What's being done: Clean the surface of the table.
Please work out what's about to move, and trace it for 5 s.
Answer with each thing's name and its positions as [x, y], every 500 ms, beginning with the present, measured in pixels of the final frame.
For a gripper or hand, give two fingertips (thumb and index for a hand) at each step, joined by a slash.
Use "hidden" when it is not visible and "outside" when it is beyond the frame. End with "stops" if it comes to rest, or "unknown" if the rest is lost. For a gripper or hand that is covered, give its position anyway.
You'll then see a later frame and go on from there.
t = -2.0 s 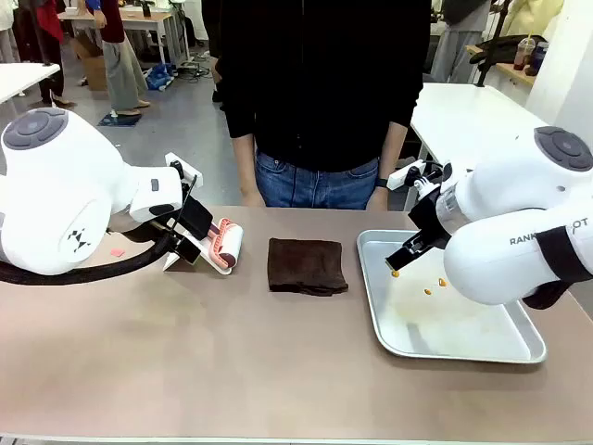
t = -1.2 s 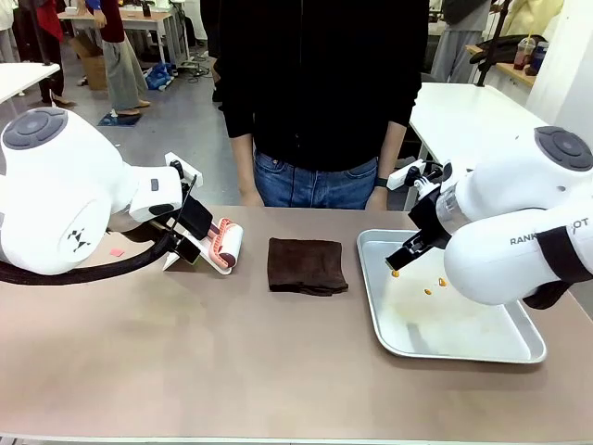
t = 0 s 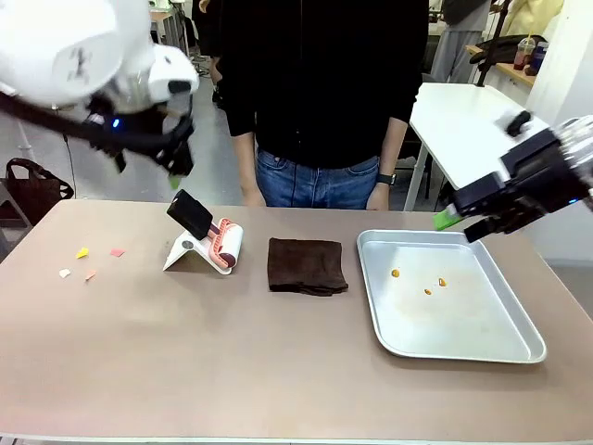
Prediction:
robot's left gripper: [174, 188]/[125, 172] [173, 196]/[125, 178] [178, 200]/[131, 183] [170, 202]/[143, 212] [66, 180]/[43, 221] [21, 170]/[8, 218] [26, 149]/[26, 200] [37, 148]/[34, 199] [141, 112]/[127, 163] [177, 144]/[147, 184] [189, 174]/[156, 201]
robot's right gripper: [464, 238]/[435, 224] [460, 245]/[429, 233] [462, 244]/[431, 233] [475, 240]/[455, 214] [545, 218]/[560, 160] outside [591, 246]/outside [583, 243]/outside [477, 215]/[458, 169] [378, 250]/[342, 221] [367, 270]/[331, 244]

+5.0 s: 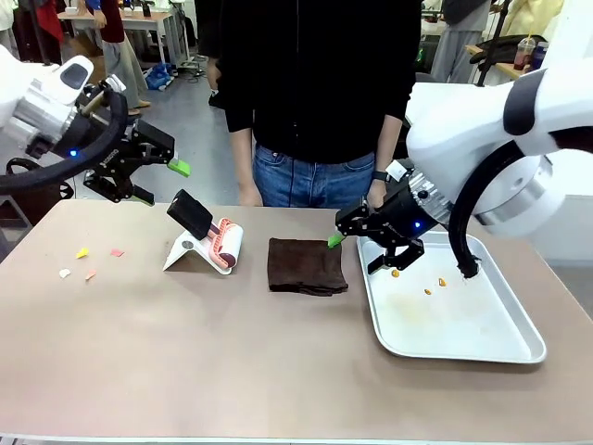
robot's left gripper: [189, 174]/[156, 201] [189, 176]/[157, 202] [203, 201]/[169, 221] [197, 211]/[162, 226] [209, 209]/[178, 230] [207, 214]/[178, 236] [210, 200]/[183, 226] [205, 200]/[179, 225] [206, 201]/[179, 225] [207, 202]/[180, 226] [201, 215]/[195, 220]
robot's right gripper: [367, 270]/[331, 244] [368, 271]/[332, 245] [363, 267]/[323, 251] [341, 267]/[301, 253] [334, 266]/[295, 252] [335, 265]/[295, 253] [335, 267]/[295, 256] [336, 268]/[296, 258] [346, 265]/[307, 257] [340, 267]/[307, 261] [333, 267]/[310, 262]

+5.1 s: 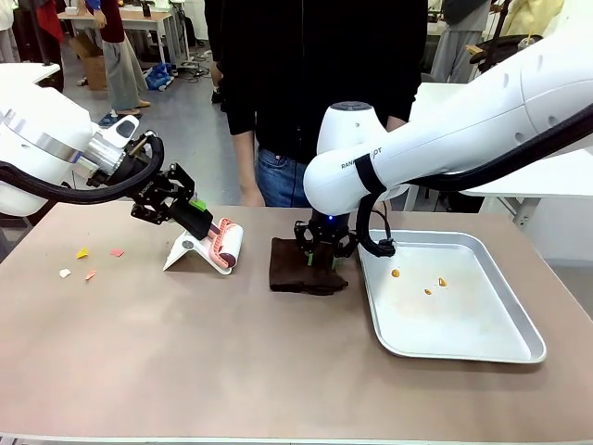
pink lint roller with black handle: [209, 231] [208, 227] [207, 224] [201, 204] [164, 171] [99, 168] [45, 203] [37, 230] stops
dark brown cloth: [307, 267] [307, 267] [307, 266] [307, 265] [321, 259] [363, 258] [453, 248] [534, 225] [546, 226] stops
hand on the left: [264, 210]/[257, 218] [264, 210]/[257, 217] [264, 210]/[257, 217] [264, 209]/[257, 216] [265, 206]/[258, 214] [266, 205]/[258, 212] [266, 205]/[260, 213] [268, 208]/[262, 216] [266, 209]/[259, 217] [260, 194]/[254, 204] [222, 178]/[204, 191]
robot's left gripper: [201, 214]/[194, 220] [201, 214]/[195, 220] [199, 212]/[193, 217] [192, 189]/[186, 195] [158, 153]/[155, 162] [45, 141]/[48, 155] outside/[5, 203] outside stops
robot's right gripper: [327, 266]/[315, 263] [322, 264]/[317, 263] [321, 264]/[317, 263] [320, 261]/[316, 260] [326, 242]/[322, 239] [371, 248]/[368, 243] [466, 223]/[466, 218] [562, 205]/[566, 199] stops

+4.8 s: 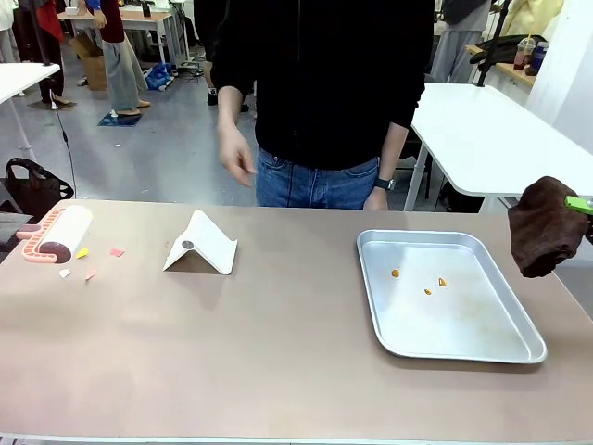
pink lint roller with black handle: [35, 233] [35, 233] [35, 233] [33, 239] [24, 252] [6, 261] [18, 260] [31, 258] [53, 254] [82, 248] [103, 244]
yellow paper scrap: [82, 252] [82, 252] [82, 252] [82, 252] [82, 252] [82, 252] [82, 252] [82, 252] hidden [99, 235] hidden
orange paper scrap: [90, 275] [90, 275] [90, 275] [90, 275] [90, 275] [90, 275] [90, 275] [90, 275] hidden hidden [148, 246]
pink paper scrap: [117, 252] [117, 252] [117, 252] [117, 252] [117, 252] [117, 252] [117, 252] [117, 252] [117, 252] hidden [123, 226]
hand on the left: [255, 172]/[250, 186] [172, 186]/[135, 198] [172, 186]/[135, 198] [172, 187]/[134, 200] [169, 189]/[131, 202] [167, 190]/[129, 203] [167, 190]/[131, 203] [179, 191]/[147, 203] [229, 197]/[226, 205] [230, 210]/[223, 217] [231, 214]/[224, 222]
hand on the right: [363, 210]/[369, 219] [366, 210]/[372, 218] [366, 210]/[372, 218] [366, 210]/[371, 219] [365, 210]/[370, 219] [363, 210]/[369, 219] [361, 210]/[367, 218] [355, 209]/[360, 218] [344, 209]/[350, 217] [349, 210]/[355, 219] [352, 213]/[358, 222]
robot's left gripper: outside outside outside outside/[1, 239] outside outside outside outside [26, 247]/[21, 255] [63, 246]/[58, 253] [89, 245]/[84, 252]

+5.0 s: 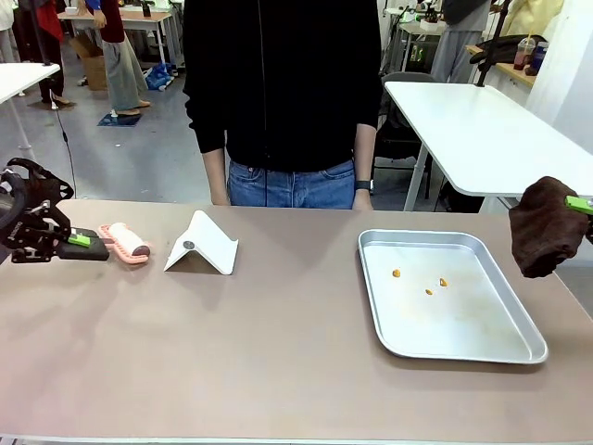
pink lint roller with black handle: [103, 244] [109, 230] [29, 161] [4, 183] [3, 201] [2, 219] [2, 234] stops
dark brown cloth: [546, 226] [546, 226] [546, 226] [546, 226] [546, 226] [546, 226] [546, 227] [540, 232] [515, 249] [483, 272] [456, 283]
yellow paper scrap: hidden hidden hidden [40, 173] [34, 191] [29, 208] [24, 222] [25, 223] stops
orange paper scrap: [148, 246] hidden [81, 171] [19, 195] [13, 220] [6, 244] [1, 264] [2, 266] stops
pink paper scrap: [123, 226] hidden hidden [33, 168] [27, 186] [20, 205] [15, 220] [16, 221] stops
hand on the left: [231, 214]/[224, 222] [233, 212]/[226, 220] [246, 212]/[240, 220] [275, 215]/[269, 222] [270, 214]/[263, 222] [265, 213]/[258, 221] [260, 212]/[254, 220] [259, 213]/[252, 221] stops
hand on the right: [352, 213]/[358, 222] [349, 212]/[355, 221] [353, 214]/[359, 222] [382, 216]/[386, 224] [375, 215]/[380, 223] [368, 213]/[373, 222] [362, 212]/[368, 221] stops
robot's left gripper: [89, 245]/[84, 252] [91, 228]/[88, 236] outside outside outside outside outside outside outside stops
robot's right gripper: [562, 209]/[566, 204] [562, 209]/[566, 204] [562, 209]/[566, 204] [562, 209]/[566, 204] [562, 209]/[566, 204] [562, 209]/[566, 204] [562, 209]/[566, 204] [559, 218]/[562, 213] [522, 231]/[519, 227] [480, 261]/[476, 259] [454, 271]/[450, 268]

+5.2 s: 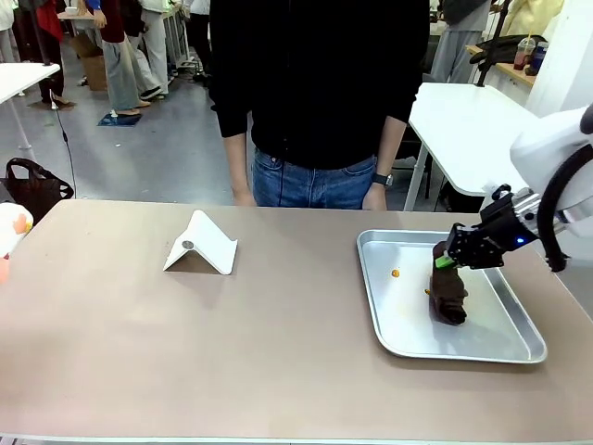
dark brown cloth: [448, 284] [431, 286] [409, 287] [400, 287] [418, 284] [442, 280] [464, 268] [500, 238] [529, 246] stops
robot's right gripper: [441, 268]/[437, 266] [416, 276]/[413, 273] [393, 278]/[390, 276] [383, 282]/[380, 279] [403, 276]/[399, 273] [438, 275]/[435, 272] [457, 249]/[456, 245] [506, 217]/[509, 212] [541, 224]/[545, 219] [538, 228]/[542, 223] [538, 228]/[542, 223]

